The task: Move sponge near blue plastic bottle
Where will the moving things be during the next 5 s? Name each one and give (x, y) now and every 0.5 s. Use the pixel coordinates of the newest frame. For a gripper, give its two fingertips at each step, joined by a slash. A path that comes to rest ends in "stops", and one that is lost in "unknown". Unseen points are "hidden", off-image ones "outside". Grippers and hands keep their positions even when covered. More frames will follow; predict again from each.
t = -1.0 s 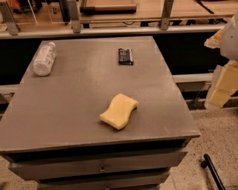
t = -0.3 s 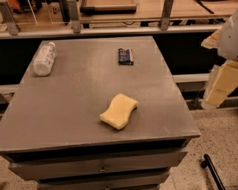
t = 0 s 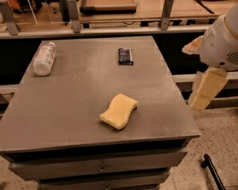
yellow sponge: (119, 111) (119, 111) (119, 111) (119, 111) (119, 111) (119, 112) (117, 115) (117, 116) (120, 114) (118, 108) (114, 91)
robot gripper with yellow fingers: (183, 50)/(192, 112) (153, 57)/(167, 117) (135, 68)/(151, 124) (125, 78)/(143, 131) (123, 82)/(139, 134) (121, 87)/(134, 132) (119, 96)/(127, 127) (119, 98)/(128, 124) (123, 96)/(131, 120) (121, 91)/(128, 114) (117, 76)/(124, 96)

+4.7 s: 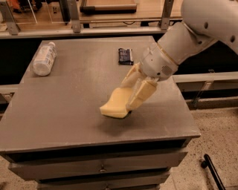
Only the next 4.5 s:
yellow sponge: (118, 103) (113, 86) (103, 72) (92, 64) (83, 60) (75, 57) (72, 59) (71, 60) (70, 63) (69, 65)
robot gripper with yellow fingers: (120, 87)/(128, 109) (115, 71)/(122, 90) (106, 59)/(111, 77) (96, 53)/(99, 69) (87, 50)/(89, 65) (81, 48)/(80, 63) (77, 50)/(76, 65) (76, 51)/(75, 65) (75, 47)/(75, 70) (75, 43)/(74, 75)

